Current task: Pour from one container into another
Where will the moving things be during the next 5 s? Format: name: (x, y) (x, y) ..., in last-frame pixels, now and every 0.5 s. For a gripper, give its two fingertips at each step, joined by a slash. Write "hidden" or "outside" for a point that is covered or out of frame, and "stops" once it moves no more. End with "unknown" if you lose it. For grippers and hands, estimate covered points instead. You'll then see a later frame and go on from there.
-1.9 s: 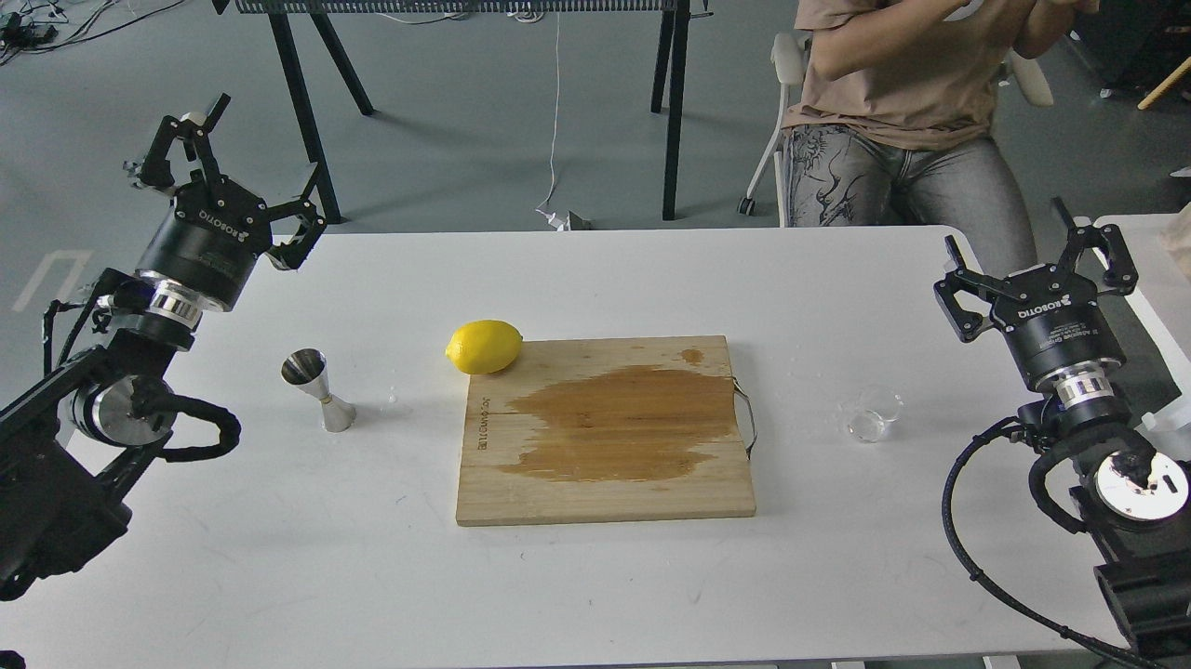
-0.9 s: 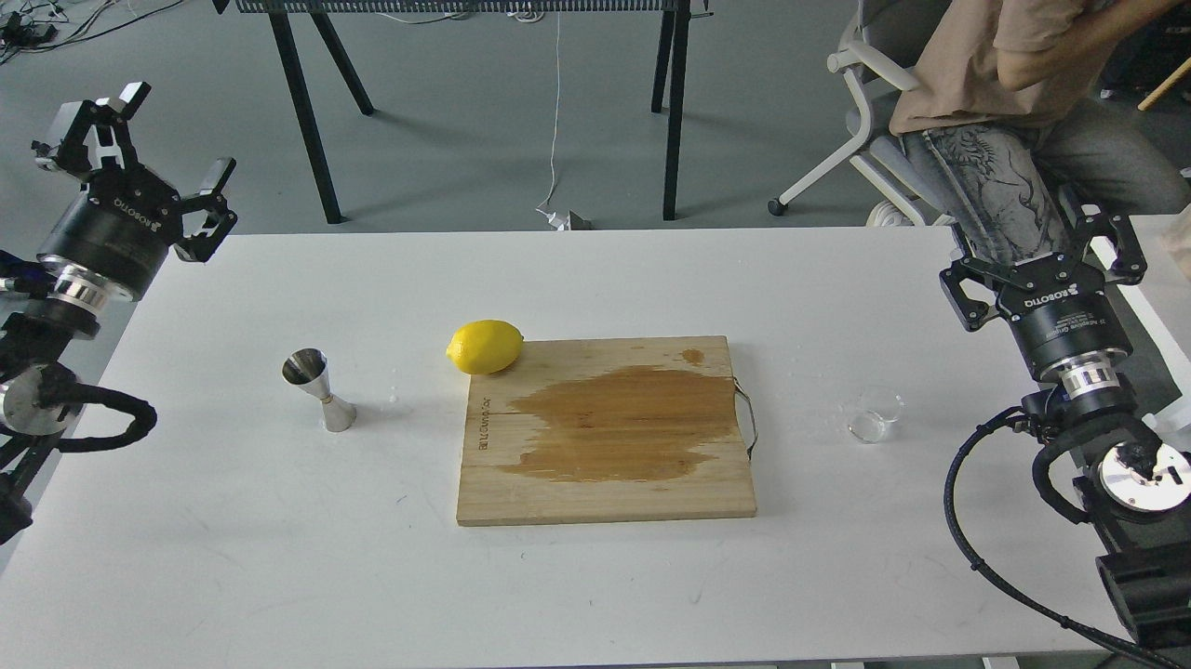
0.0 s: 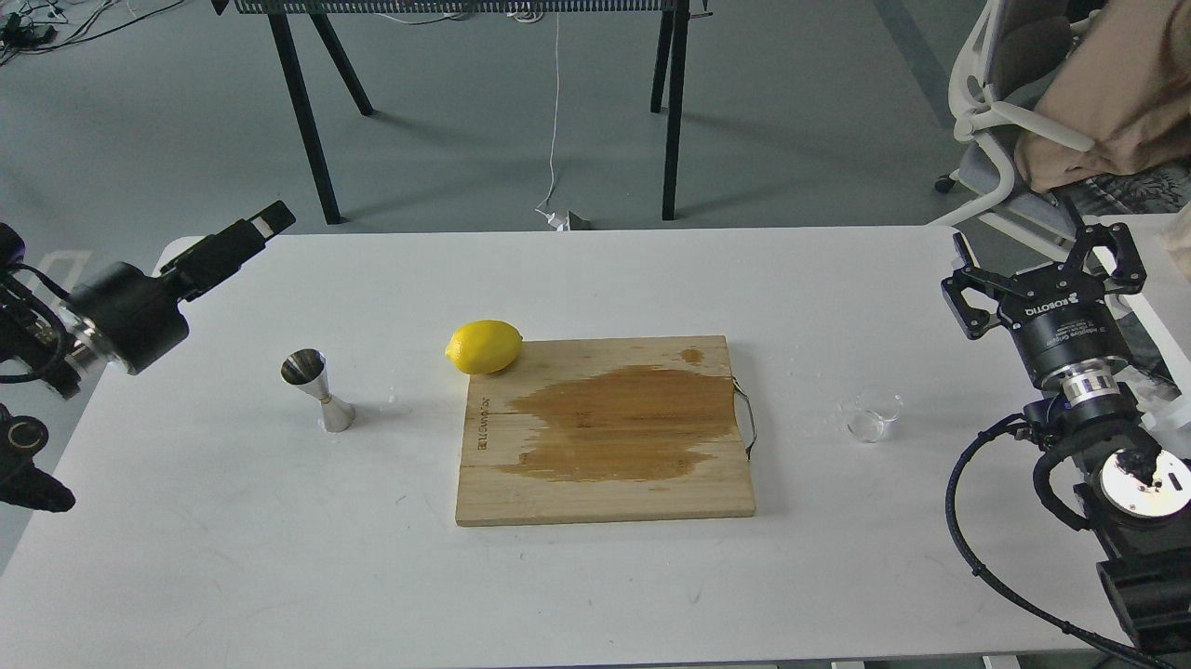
steel jigger: (320, 390) (320, 390) (320, 390) (320, 390) (320, 390) (320, 390) (320, 390) (320, 390) (318, 387) (317, 359) (340, 303)
robot's left gripper: (291, 209)/(257, 230) (278, 347)/(224, 340) (321, 432)/(264, 421) (349, 429)/(293, 421) (363, 408)/(308, 401) (371, 396)/(315, 390) (378, 386)/(328, 383) (365, 378)/(335, 376) (348, 378)/(341, 378) (347, 367)/(340, 367) (359, 283)/(351, 282)

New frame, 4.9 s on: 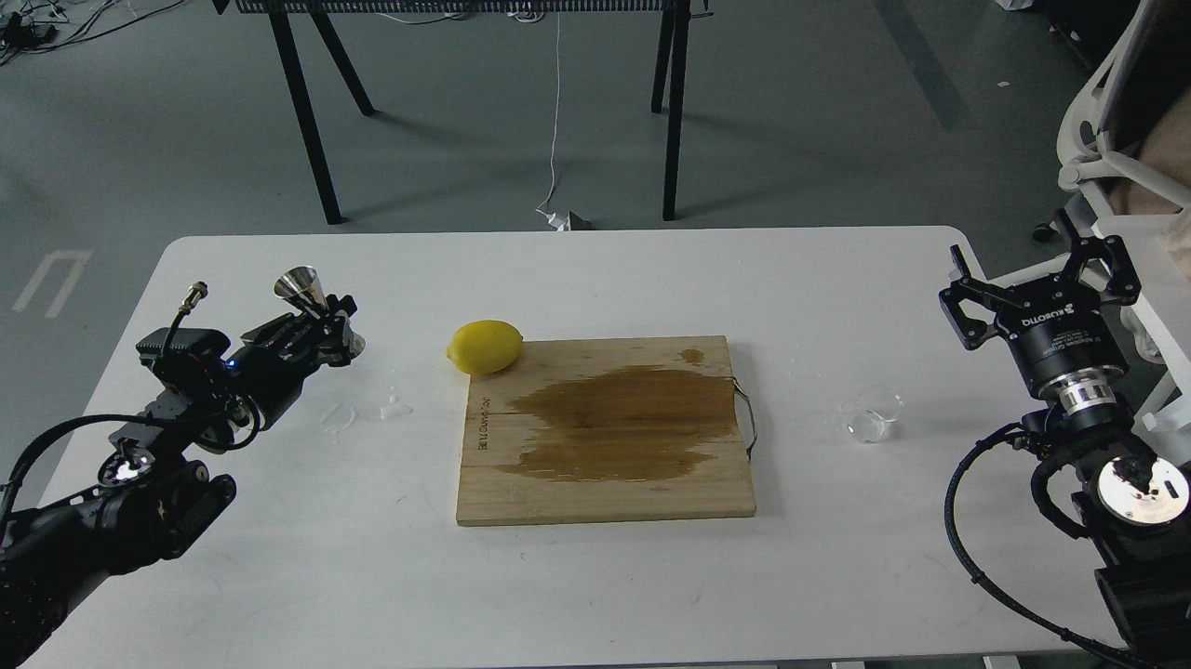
steel jigger: (318, 312) (490, 238) (638, 246) (617, 336) (608, 358) (603, 361) (602, 378) (590, 381) stops
robot's left gripper: (353, 300)/(346, 299) (498, 185)/(491, 183) (688, 254)/(682, 251) (650, 346)/(644, 344) (641, 352)/(631, 350) (641, 354)/(627, 350) (644, 374)/(629, 369) (627, 371)/(612, 367) (624, 371)/(608, 367) (626, 371)/(607, 366) (623, 363)/(603, 358)

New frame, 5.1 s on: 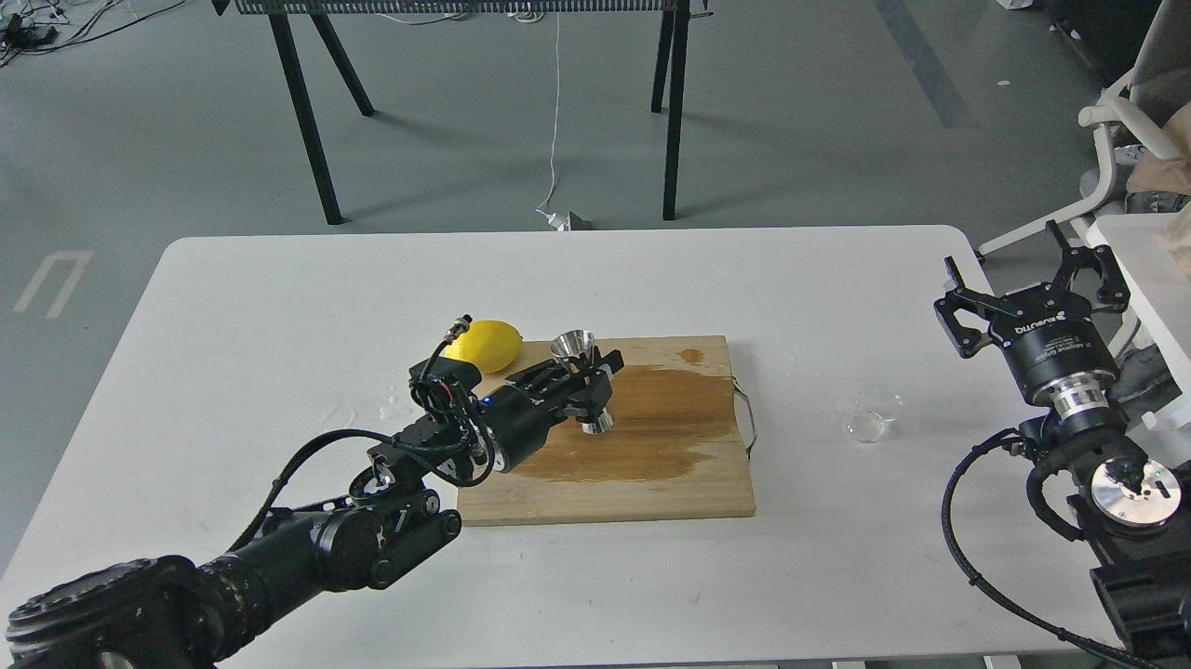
robot's left gripper: (622, 362)/(602, 357) (619, 353)/(596, 348) (620, 355)/(594, 349) (627, 366)/(594, 358) (629, 377)/(586, 366) (629, 390)/(584, 378) (627, 395)/(581, 384) (623, 386)/(577, 374) (630, 410)/(584, 395) stops

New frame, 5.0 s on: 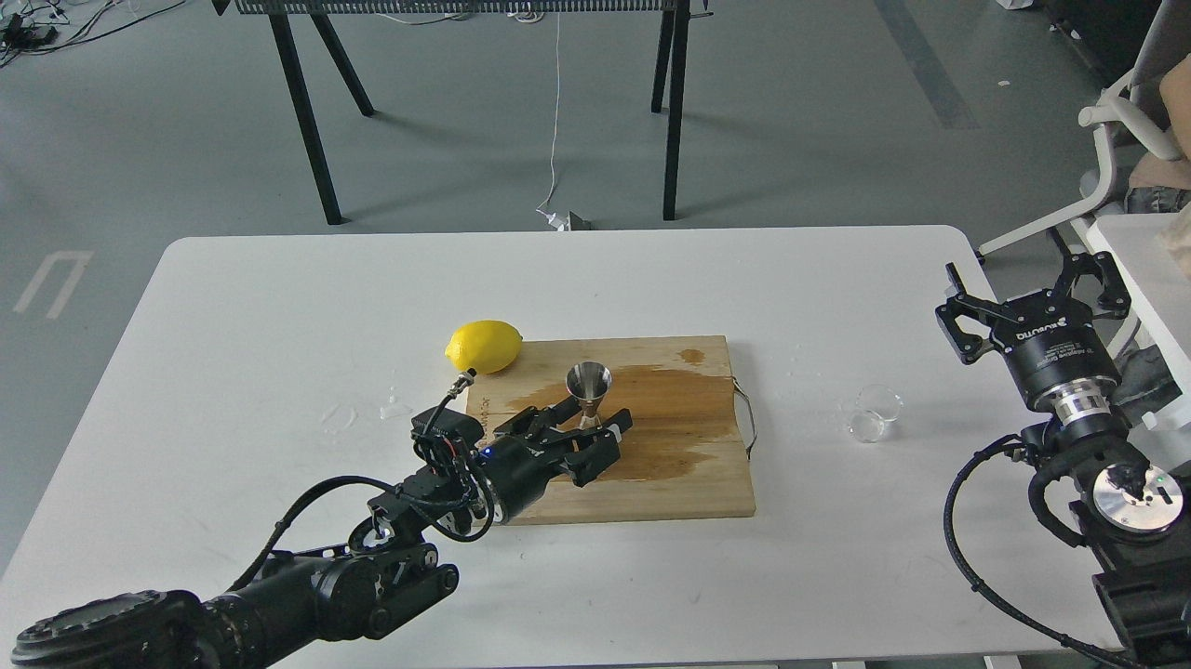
robot's left gripper: (630, 420)/(584, 404) (629, 420)/(583, 404) (629, 419)/(583, 404) (629, 419)/(583, 403) (625, 413)/(579, 400) (621, 415)/(575, 401) (607, 417)/(562, 404) (592, 424)/(547, 410) (581, 425)/(537, 411) (522, 426)/(480, 414) (454, 356)/(439, 387)
robot's right gripper: (1051, 231)/(958, 263) (1052, 231)/(958, 262) (1051, 232)/(958, 264) (1051, 232)/(958, 264) (1051, 232)/(958, 264) (1052, 232)/(959, 264) (1052, 232)/(958, 264) (1052, 235)/(959, 266) (1053, 235)/(961, 266) (1054, 242)/(962, 273) (1001, 280)/(921, 324)

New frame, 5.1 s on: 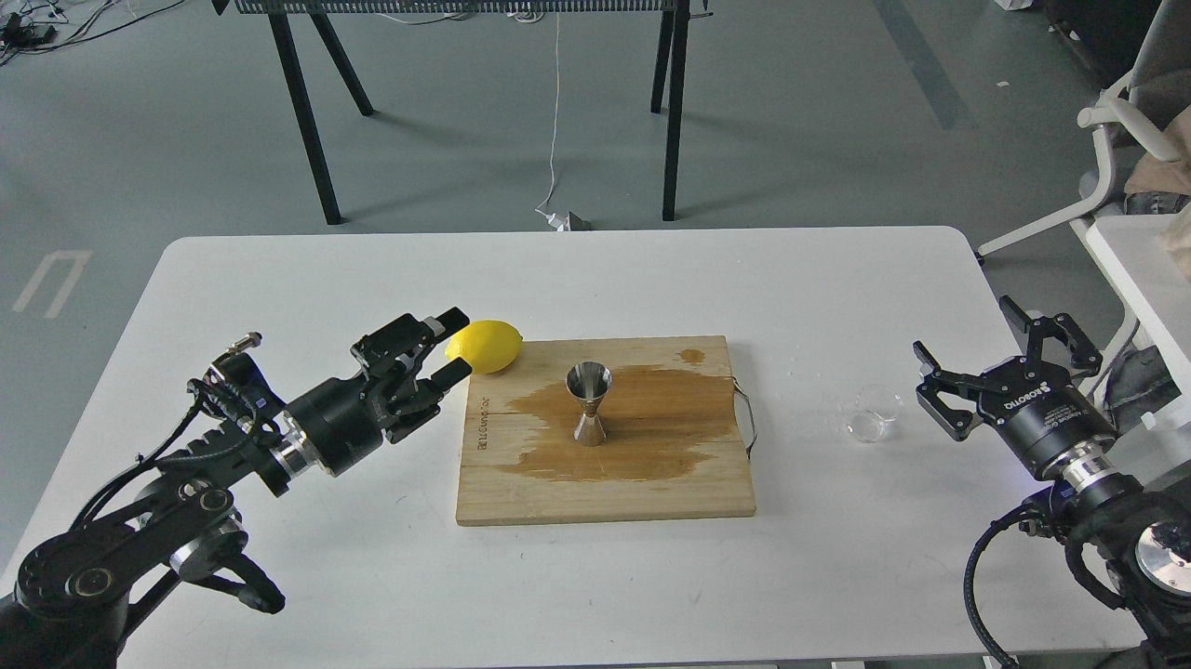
small clear glass cup: (869, 414) (869, 414) (869, 414) (869, 414) (869, 414) (868, 414) (860, 409) (799, 371) (738, 332) (674, 307) (624, 307)
robot's left gripper: (463, 321)/(464, 365) (361, 236)/(412, 295) (357, 248)/(406, 307) (354, 249)/(403, 308) (352, 250)/(401, 309) (347, 255)/(395, 313) stops
robot's right gripper: (1004, 300)/(924, 340) (950, 361)/(877, 387) (925, 400)/(857, 420) (919, 400)/(853, 417) (900, 406)/(846, 420) (886, 407)/(847, 417) (879, 407)/(849, 415) (859, 388)/(831, 398) (785, 303)/(761, 327) (673, 272)/(663, 305) (623, 277)/(623, 309)

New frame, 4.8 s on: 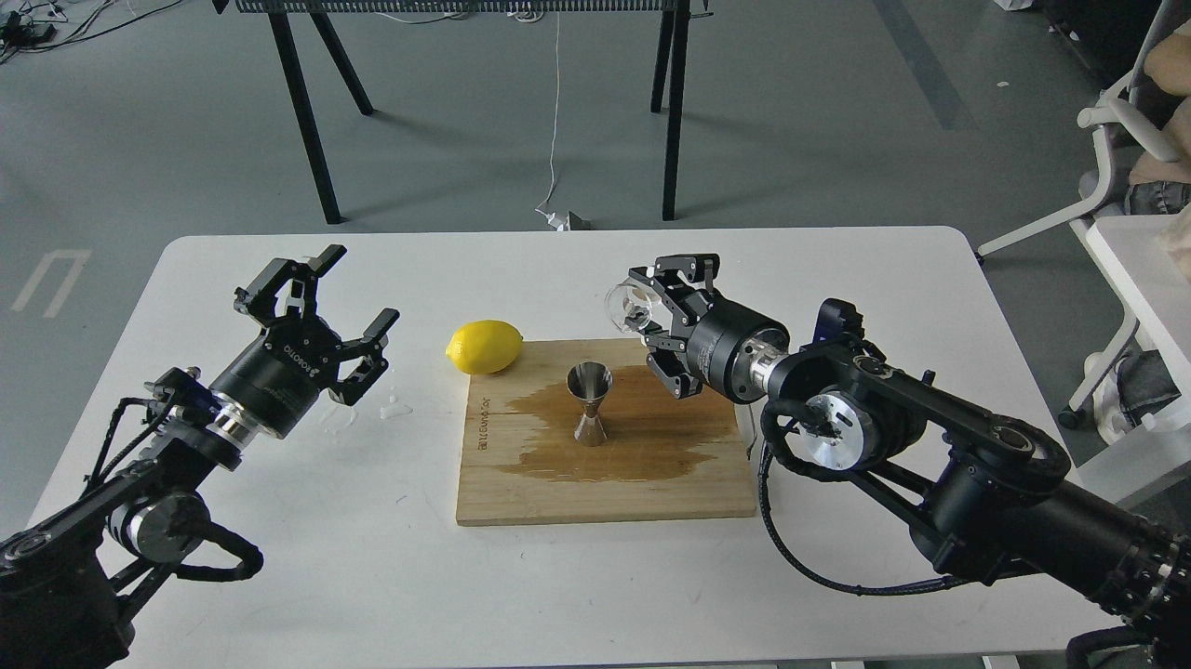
small clear glass cup: (635, 307) (611, 307) (594, 318) (591, 331) (589, 344) (585, 349) (582, 340) (579, 333) (577, 328) (600, 292) (787, 253)
robot's right gripper: (639, 273)/(635, 306) (607, 274)/(612, 306) (590, 282)/(599, 312) (579, 300)/(593, 327) (576, 313)/(592, 337) (571, 319)/(591, 340) (567, 320)/(590, 337) (560, 319)/(584, 333) (558, 317)/(583, 329) (577, 255)/(592, 281) (803, 202)/(779, 231)

